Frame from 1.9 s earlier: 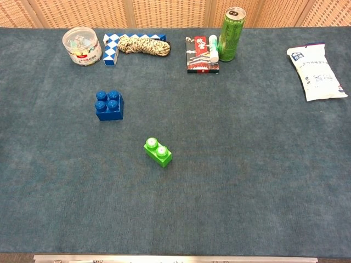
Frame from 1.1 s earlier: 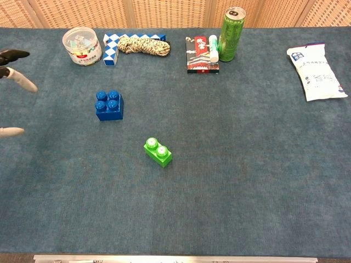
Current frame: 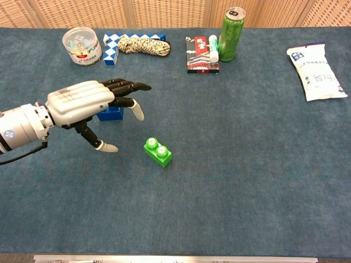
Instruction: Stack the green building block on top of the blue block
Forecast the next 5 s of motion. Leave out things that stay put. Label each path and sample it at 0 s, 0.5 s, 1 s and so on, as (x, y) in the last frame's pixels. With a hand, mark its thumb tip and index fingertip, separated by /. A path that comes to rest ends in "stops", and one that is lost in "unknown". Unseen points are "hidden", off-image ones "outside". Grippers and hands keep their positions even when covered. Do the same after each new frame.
green building block: (158, 152) (158, 152) (158, 152) (158, 153) (159, 155) (159, 155) (158, 155) (155, 158) (151, 155) (129, 142) (104, 123)
white five-fingered robot hand: (117, 150)/(142, 119) (130, 154)/(154, 128) (136, 156)/(157, 133) (141, 159)/(158, 138) (148, 163)/(161, 144) (154, 165)/(167, 147) (154, 166)/(165, 149) (153, 169)/(159, 152) (149, 166)/(154, 149) (128, 153)/(132, 135) (103, 133)/(107, 115)

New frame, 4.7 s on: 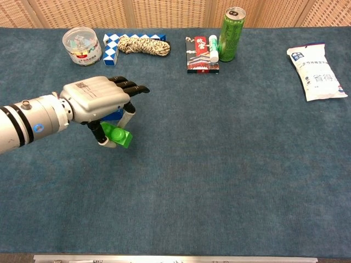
green building block: (116, 135) (96, 116) (96, 99) (100, 90) (100, 87) (101, 89) (103, 92) (104, 95) stops
white five-fingered robot hand: (115, 146)/(120, 128) (96, 125)/(99, 107) (97, 107)/(99, 88) (102, 97)/(102, 80) (103, 94)/(103, 77) (104, 95)/(104, 78) (106, 98)/(105, 81) (107, 101)/(107, 84) (107, 102)/(111, 85) (98, 96)/(112, 68) (59, 93)/(78, 55)

